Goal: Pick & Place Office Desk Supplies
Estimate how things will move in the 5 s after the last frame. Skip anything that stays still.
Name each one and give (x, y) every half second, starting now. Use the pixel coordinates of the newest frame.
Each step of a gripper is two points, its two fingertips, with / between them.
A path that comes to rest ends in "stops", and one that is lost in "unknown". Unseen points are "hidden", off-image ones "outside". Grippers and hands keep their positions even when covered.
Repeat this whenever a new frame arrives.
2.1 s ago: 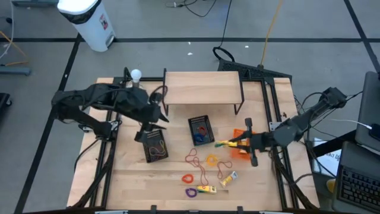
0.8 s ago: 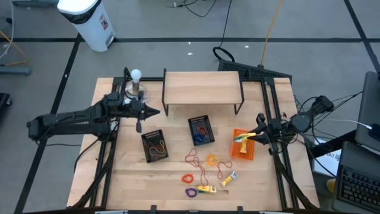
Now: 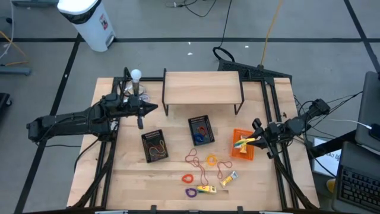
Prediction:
yellow tube with green cap: (244, 142) (244, 142) (243, 140) (244, 136) (246, 131) (247, 131) hidden hidden hidden hidden hidden
robot's right gripper: (246, 143)/(245, 140) (246, 143)/(245, 141) (247, 142)/(246, 140) (249, 136)/(248, 133) (251, 128)/(250, 126) (251, 136)/(251, 133) (245, 142)/(245, 140) (240, 149)/(240, 146) (241, 149)/(241, 147) (240, 151)/(240, 146) (240, 150)/(241, 143)

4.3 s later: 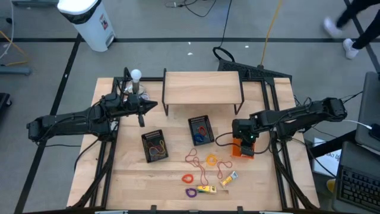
robot's left gripper: (158, 102)/(158, 103) (158, 102)/(158, 103) (157, 102)/(158, 103) (158, 103)/(158, 104) (157, 102)/(157, 103) (148, 101)/(148, 101) (148, 103)/(148, 103) (149, 109)/(149, 109) (150, 116)/(150, 116) stops
robot's right gripper: (240, 150)/(241, 147) (240, 151)/(240, 145) (241, 139)/(242, 131) (233, 132)/(232, 124) (243, 118)/(242, 114) (247, 115)/(247, 115) (246, 117)/(246, 117) (244, 119)/(244, 119) (243, 123)/(243, 123) (243, 118)/(243, 118) (243, 119)/(243, 119)

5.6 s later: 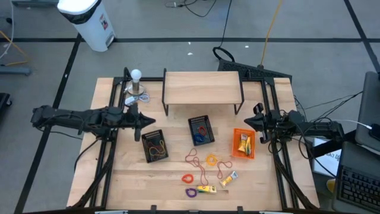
robot's left gripper: (156, 121)/(156, 121) (169, 134)/(169, 134) (185, 146)/(185, 146) (194, 163)/(194, 163) (191, 173)/(190, 178) (186, 174)/(184, 183) (188, 173)/(186, 182) (191, 177)/(189, 186) (192, 180)/(188, 189) (189, 180)/(185, 188) (188, 179)/(186, 184)
robot's right gripper: (244, 121)/(244, 121) (245, 121)/(245, 121) (239, 118)/(239, 118) (235, 123)/(235, 123) (236, 124)/(236, 124) (236, 128)/(236, 128) (236, 130)/(236, 130) (234, 133)/(234, 133) (234, 133)/(234, 133) (234, 134)/(234, 134) (235, 136)/(235, 136)

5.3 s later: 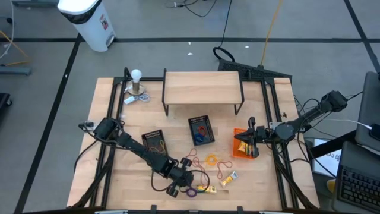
red rubber band: (192, 158) (192, 158) (192, 158) hidden hidden hidden (161, 144) (146, 125) (142, 117) (143, 118) (144, 121)
robot's left gripper: (187, 180)/(186, 181) (187, 179)/(184, 184) (194, 160)/(190, 170) (190, 152)/(190, 159) (188, 156)/(188, 159) (187, 156)/(187, 156) (160, 139)/(160, 139) (143, 120)/(143, 120) (140, 113)/(140, 113) (138, 113)/(138, 113) (141, 119)/(141, 119)
robot's right gripper: (235, 136)/(235, 136) (235, 136)/(235, 136) (235, 137)/(235, 137) (236, 138)/(236, 138) (236, 138)/(236, 138) (236, 138)/(236, 138) (238, 136)/(238, 136) (243, 131)/(243, 131) (241, 135)/(241, 135) (240, 132)/(240, 132) (239, 131)/(239, 131)

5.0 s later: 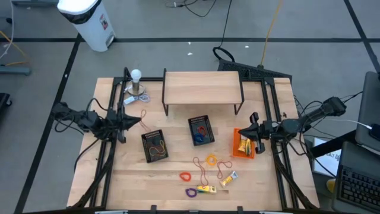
red rubber band: (144, 121) (139, 123) (148, 134) (154, 143) hidden hidden hidden hidden (158, 149) (158, 149) hidden
robot's left gripper: (141, 119)/(141, 119) (136, 120)/(136, 120) (148, 122)/(148, 122) (153, 140)/(153, 140) (152, 144)/(152, 144) (153, 147)/(153, 147) (153, 146)/(153, 148) (155, 143)/(153, 151) (155, 141)/(156, 150) (155, 141)/(156, 156) (153, 142)/(153, 155)

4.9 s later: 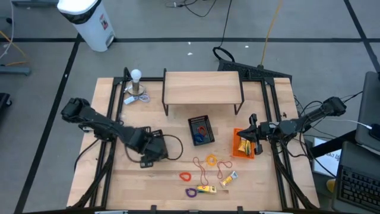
robot's left gripper: (150, 142)/(150, 155) (151, 140)/(153, 155) (152, 135)/(154, 149) (144, 121)/(144, 122) (145, 117)/(145, 117) (142, 117)/(142, 117) (147, 123)/(147, 123) (148, 124)/(148, 124) (147, 121)/(147, 121) stops
robot's right gripper: (237, 133)/(237, 133) (237, 134)/(237, 134) (237, 134)/(237, 134) (238, 133)/(238, 133) (237, 132)/(237, 132) (235, 133)/(235, 133) (234, 132)/(234, 132) (221, 137)/(221, 137) (199, 156)/(199, 156) (184, 171)/(183, 163) (185, 175)/(184, 168)

